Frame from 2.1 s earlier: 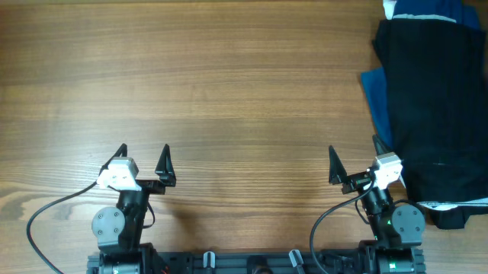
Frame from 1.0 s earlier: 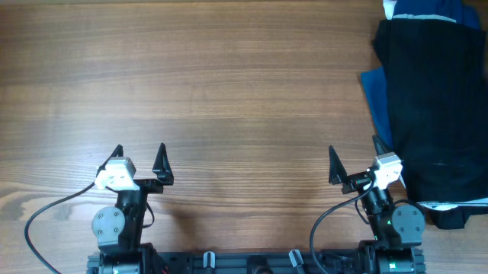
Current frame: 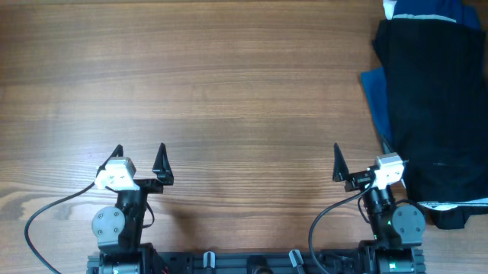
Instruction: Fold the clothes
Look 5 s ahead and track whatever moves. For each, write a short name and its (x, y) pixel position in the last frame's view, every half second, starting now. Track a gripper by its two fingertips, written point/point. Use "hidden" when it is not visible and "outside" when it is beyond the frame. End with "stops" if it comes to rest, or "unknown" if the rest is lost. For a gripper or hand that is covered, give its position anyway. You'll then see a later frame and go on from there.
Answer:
black shorts: (438, 112) (438, 112) (438, 112) (438, 112) (438, 112) (438, 112) (436, 99) (346, 87) (292, 109) (252, 138) (251, 138)
robot's left gripper: (122, 145)/(161, 144) (128, 145)/(167, 146) (123, 119)/(161, 110) (141, 124)/(173, 110) (144, 122)/(175, 108) (144, 121)/(175, 107) (150, 110)/(167, 103) (106, 96)/(128, 86) (80, 116)/(107, 98) (117, 119)/(141, 105) (163, 122)/(185, 116)
robot's right gripper: (337, 144)/(379, 135) (346, 135)/(392, 124) (347, 87)/(391, 81) (384, 95)/(420, 115) outside outside (486, 144)/outside (318, 84)/(319, 84) (211, 149)/(231, 139) (225, 127)/(247, 117) (277, 104)/(300, 104)

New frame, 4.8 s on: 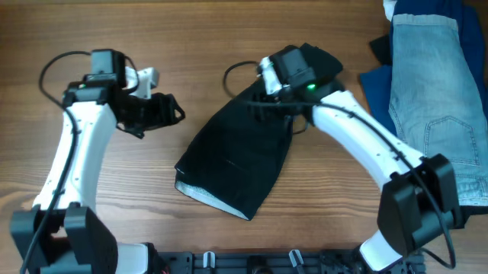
black shorts: (252, 138) (249, 138) (240, 125) (242, 125) (242, 125) (242, 125) (242, 125) (255, 107) (284, 109) (291, 111) (291, 111)
robot's left gripper: (161, 122)/(184, 116) (158, 120)/(181, 114) (115, 121)/(139, 106) (55, 143)/(74, 114) (56, 144)/(75, 115) (56, 144)/(75, 115) (56, 144)/(75, 114) (69, 141)/(84, 120) (201, 142)/(228, 143) (271, 184)/(291, 213) (272, 190)/(283, 206)
robot's right gripper: (251, 110)/(273, 106) (280, 94)/(296, 97) (259, 67)/(283, 65) (185, 171)/(203, 146) (180, 185)/(193, 156) (175, 173)/(185, 149) (188, 177)/(194, 155) (254, 98)/(254, 97) (338, 73)/(338, 73) (337, 71)/(337, 71) (336, 68)/(336, 68)

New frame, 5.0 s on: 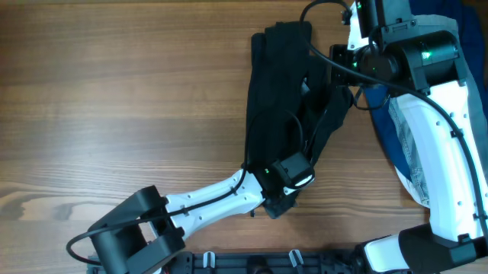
black shorts: (291, 111) (291, 101) (275, 83) (341, 111) (393, 133) (393, 133) (382, 129) (316, 92) (259, 117) (254, 37) (247, 51)
robot's left gripper: (272, 190)/(283, 206) (251, 168)/(251, 168) (152, 36)/(152, 36) (57, 36)/(57, 36) (273, 98)/(293, 99) (308, 139)/(335, 147) (312, 127)/(312, 127) (196, 38)/(196, 38) (78, 73)/(78, 73) outside (141, 48)/(142, 48)
robot's right gripper: (336, 68)/(336, 68) (340, 55)/(340, 55) (375, 24)/(375, 24) (464, 41)/(465, 41) (454, 44)/(455, 44) (449, 45)/(450, 45) (447, 47)/(447, 47) (426, 32)/(427, 32) (432, 63)/(433, 63) outside (331, 23)/(332, 23)

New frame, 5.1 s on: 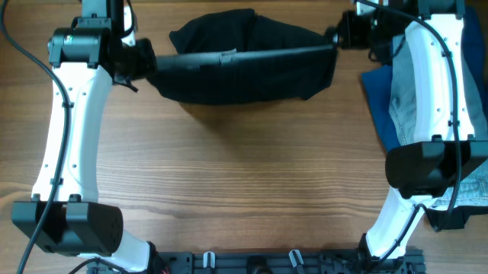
black shorts: (245, 60) (244, 77) (249, 116) (249, 116) (249, 115) (248, 115) (246, 114) (246, 114) (248, 111) (259, 95) (257, 93)
robot's left gripper: (145, 69)/(145, 69) (154, 129)/(154, 129) (139, 153)/(177, 141) (145, 99)/(181, 89) (130, 52)/(165, 42) (161, 56)/(181, 52) (138, 26)/(143, 24) (115, 56)/(153, 48) (124, 70)/(161, 63) (138, 77)/(173, 71) (146, 76)/(173, 72)
robot's right gripper: (330, 45)/(330, 45) (330, 100)/(330, 100) (325, 148)/(340, 149) (296, 104)/(315, 100) (296, 107)/(316, 103) (298, 108)/(319, 104) (300, 106)/(319, 102) (287, 121)/(314, 121) (291, 140)/(321, 143) (317, 79)/(342, 84) (328, 31)/(366, 39)

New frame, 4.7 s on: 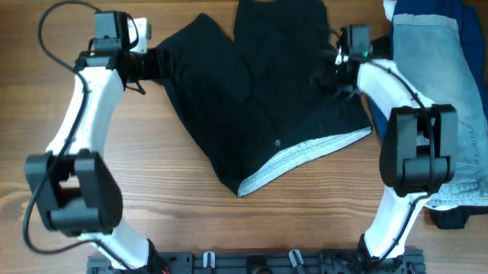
black shorts: (263, 89) (253, 96) (239, 103) (218, 112) (197, 120) (208, 109) (223, 102) stops
robot's left gripper: (140, 68)/(175, 64) (152, 82)/(167, 78) (105, 156)/(105, 156) (87, 153)/(117, 132) (49, 70)/(87, 50) (62, 76)/(100, 57) (91, 94)/(128, 78) (75, 134)/(116, 107) (124, 181)/(153, 157) (116, 174)/(134, 145) (134, 166)/(134, 166)
robot's right gripper: (314, 75)/(346, 83) (324, 43)/(360, 49) (289, 72)/(323, 74) (308, 100)/(338, 107) (304, 110)/(307, 110) (317, 62)/(317, 62) (327, 33)/(358, 46) (292, 84)/(332, 85) (279, 136)/(317, 137) (265, 140)/(302, 137) (277, 172)/(314, 175)

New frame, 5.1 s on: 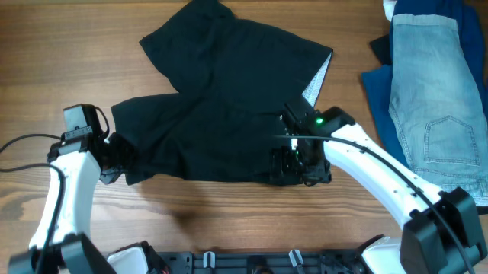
black shorts: (224, 104) (226, 105) (222, 113) (208, 129) (208, 129) (228, 130) (243, 117) (250, 106) stops
robot's left gripper: (129, 160)/(129, 160) (128, 171)/(128, 171) (102, 152)/(102, 152) (104, 143)/(104, 143) (106, 144)/(107, 144) (112, 146)/(113, 146) (145, 101)/(145, 101) (174, 57)/(176, 56) (153, 95)/(188, 92) (170, 115)/(170, 115) (133, 136)/(166, 127)
robot's right gripper: (273, 176)/(308, 180) (291, 181)/(291, 181) (359, 147)/(360, 148) (260, 201)/(285, 197) (254, 232)/(266, 229) (312, 184)/(313, 184) (358, 120)/(358, 120) (338, 73)/(339, 73) (325, 66)/(357, 74) (324, 75)/(357, 83) (314, 92)/(344, 100)

